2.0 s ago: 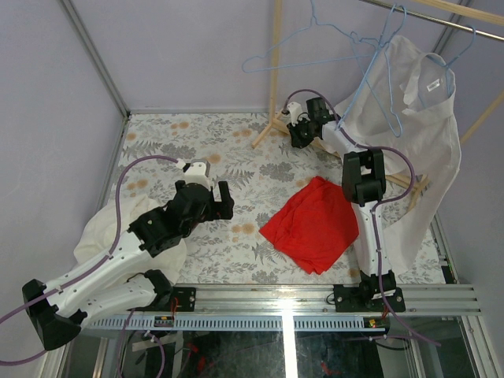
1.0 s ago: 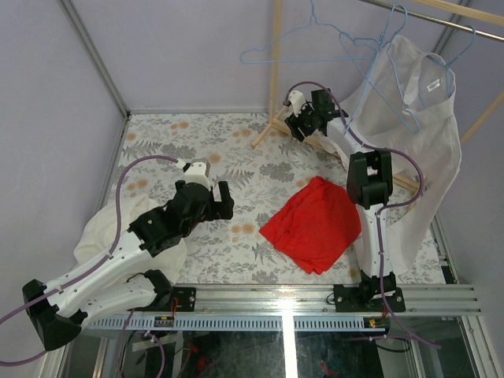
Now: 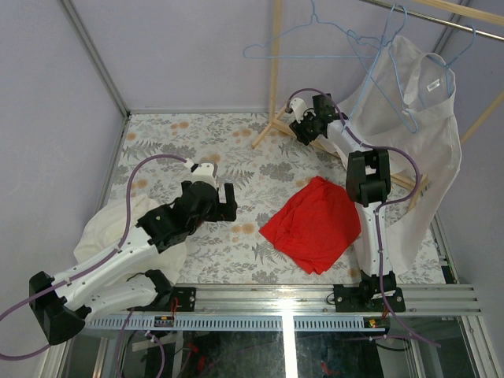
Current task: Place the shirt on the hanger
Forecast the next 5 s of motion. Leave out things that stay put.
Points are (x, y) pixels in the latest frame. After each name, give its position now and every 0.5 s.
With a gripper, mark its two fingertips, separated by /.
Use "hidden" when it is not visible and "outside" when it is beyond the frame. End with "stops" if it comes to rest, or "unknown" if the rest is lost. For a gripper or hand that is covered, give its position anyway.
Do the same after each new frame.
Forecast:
wooden clothes rack: (380, 88) (374, 91) (355, 84) (347, 78) stops
white long-sleeved shirt: (402, 140) (400, 142) (388, 137) (382, 131) (382, 130) (381, 130) (380, 131) (380, 132) (380, 131) (380, 130) (381, 126)
blue wire hanger: (312, 38) (304, 49) (284, 54) (277, 54) (274, 56) stops
blue wire hanger: (387, 72) (379, 79) (366, 76) (356, 59) stops
blue wire hanger: (370, 69) (364, 76) (351, 73) (347, 60) (349, 62) (346, 62) (342, 64) (343, 58) (343, 64) stops
blue wire hanger: (438, 79) (434, 81) (415, 70) (408, 62) stops
robot's left gripper: (209, 201)/(236, 203) (213, 201)/(240, 204) (213, 201)/(240, 205) (211, 201)/(237, 204) (212, 202)/(239, 205) (213, 207)/(238, 209) (211, 206)/(237, 208) (221, 205)/(246, 208) (227, 203)/(251, 208) stops
robot's right gripper: (299, 139)/(306, 131) (298, 142)/(300, 140) (283, 150)/(283, 146) (278, 147)/(278, 139) (272, 143)/(278, 123) (246, 188)/(259, 169) (273, 213)/(296, 202) (391, 170)/(420, 188) (407, 196)/(429, 218) (400, 220)/(418, 241) (401, 197)/(401, 197)

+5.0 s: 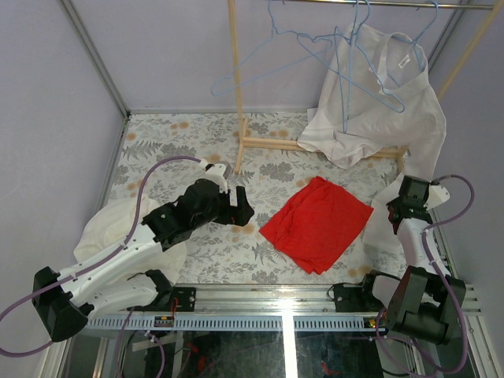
white long-sleeved shirt: (382, 128) (376, 107) (373, 105) (375, 108) (375, 106) (376, 106) (377, 107) (380, 109) stops
robot's left gripper: (230, 205)/(253, 210) (225, 202)/(248, 206) (224, 205)/(248, 208) (226, 207)/(249, 210) (228, 207)/(251, 211) (226, 207)/(249, 211) (221, 207)/(244, 210) (220, 208)/(243, 211) (221, 211)/(245, 214) stops
robot's right gripper: (399, 208)/(399, 208) (390, 116)/(391, 118) (382, 149)/(392, 165) (390, 173)/(407, 194) (371, 180)/(389, 195) (350, 165)/(366, 181) (352, 159)/(358, 165) (359, 156)/(359, 156) (350, 175)/(360, 181) (363, 182)/(383, 194) (349, 176)/(349, 176)

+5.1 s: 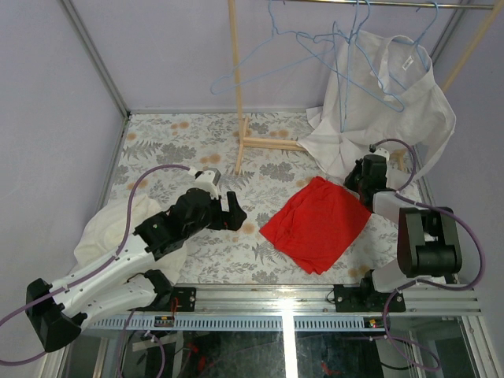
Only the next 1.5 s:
robot's left gripper: (222, 210)/(246, 213) (218, 209)/(243, 211) (201, 192)/(230, 192) (172, 192)/(201, 184)
robot's right gripper: (349, 178)/(349, 178) (355, 161)/(378, 175) (332, 192)/(362, 188) (349, 195)/(381, 191)

